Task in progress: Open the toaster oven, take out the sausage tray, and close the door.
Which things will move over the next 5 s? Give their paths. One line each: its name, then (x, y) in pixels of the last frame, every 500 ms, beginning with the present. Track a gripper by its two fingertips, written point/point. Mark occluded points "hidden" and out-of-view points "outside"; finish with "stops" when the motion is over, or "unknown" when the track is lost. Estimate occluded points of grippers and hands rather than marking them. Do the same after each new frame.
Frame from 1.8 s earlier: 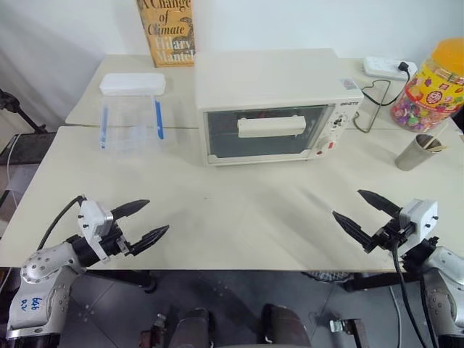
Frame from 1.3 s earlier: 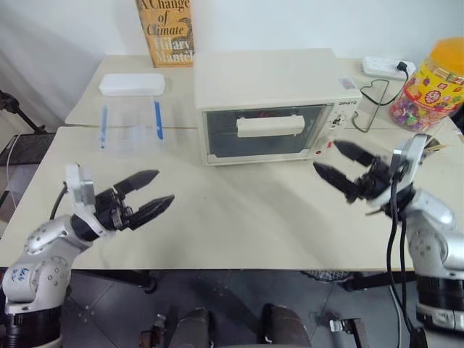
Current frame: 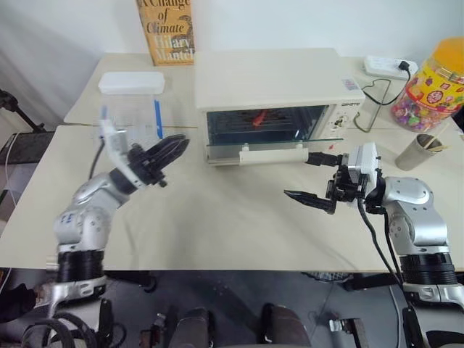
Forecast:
glass toaster oven door: (267, 149) (269, 157) (266, 171) (265, 186) (263, 188) (257, 189) (255, 188) (253, 187) (248, 185) (249, 185) (255, 184)
metal baking tray: (255, 117) (257, 117) (257, 118) (257, 118) (255, 118) (246, 118) (244, 118) (242, 117) (239, 116) (244, 130) (250, 150)
red sausage: (260, 116) (262, 116) (262, 116) (262, 116) (260, 116) (251, 116) (250, 115) (248, 115) (246, 115) (253, 130) (261, 149)
left gripper: (186, 136)/(189, 140) (216, 142)/(216, 145) (227, 162)/(227, 165) (232, 183)/(232, 185) (209, 182)/(217, 191) (179, 172)/(198, 193) (180, 165)/(202, 189) (189, 148)/(210, 170) (196, 124)/(215, 142) (199, 125)/(218, 143) (199, 127)/(218, 144)
right gripper: (283, 191)/(292, 155) (285, 198)/(296, 165) (309, 199)/(328, 168) (318, 191)/(345, 161) (265, 156)/(287, 128) (250, 134)/(265, 116) (252, 129)/(258, 122) (254, 127)/(255, 124) (253, 128)/(254, 125) (257, 150)/(257, 147) (265, 171)/(265, 167)

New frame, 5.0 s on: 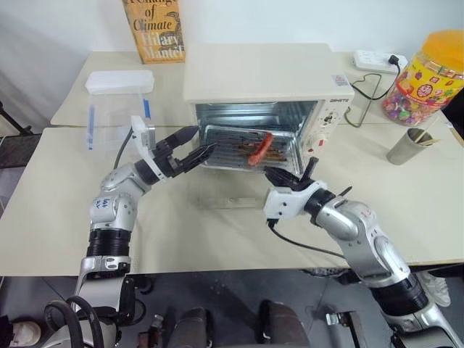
glass toaster oven door: (255, 184) (259, 183) (261, 183) (262, 183) (262, 183) (262, 183) (259, 180) (261, 173) (262, 166) (269, 141) (268, 132)
metal baking tray: (250, 150) (252, 161) (249, 168) (242, 171) (235, 173) (216, 173) (183, 179) (155, 181) (127, 183) (138, 190) (198, 200)
red sausage: (261, 149) (261, 159) (258, 165) (251, 167) (247, 169) (236, 167) (211, 167) (181, 163) (152, 160) (166, 170) (225, 193)
left gripper: (199, 127)/(218, 144) (206, 153)/(212, 161) (212, 164)/(210, 167) (214, 162)/(212, 165) (208, 172)/(206, 175) (192, 175)/(189, 178) (162, 185)/(161, 189) (137, 193)/(137, 196) (112, 201)/(114, 204) (122, 204)/(122, 208) (173, 205)/(172, 208)
right gripper: (265, 171)/(265, 167) (267, 182)/(266, 178) (265, 189)/(264, 185) (260, 191)/(259, 188) (262, 195)/(261, 187) (274, 204)/(281, 177) (298, 205)/(307, 180) (304, 193)/(309, 178) (310, 181)/(311, 176) (322, 177)/(324, 169) (332, 223)/(341, 197)

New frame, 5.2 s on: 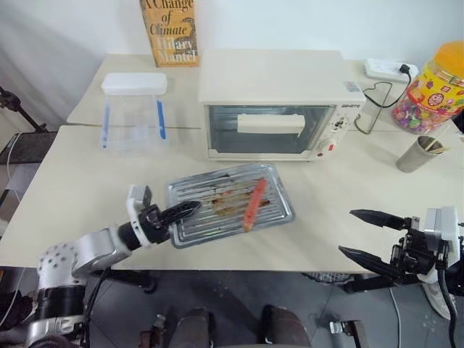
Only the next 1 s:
metal baking tray: (230, 204) (269, 209) (270, 213)
red sausage: (254, 204) (291, 217) (294, 220)
left gripper: (201, 204)/(199, 207) (246, 202)/(244, 204) (252, 205)/(249, 208)
right gripper: (338, 246)/(349, 212) (347, 261)/(364, 228) (349, 262)/(367, 228)

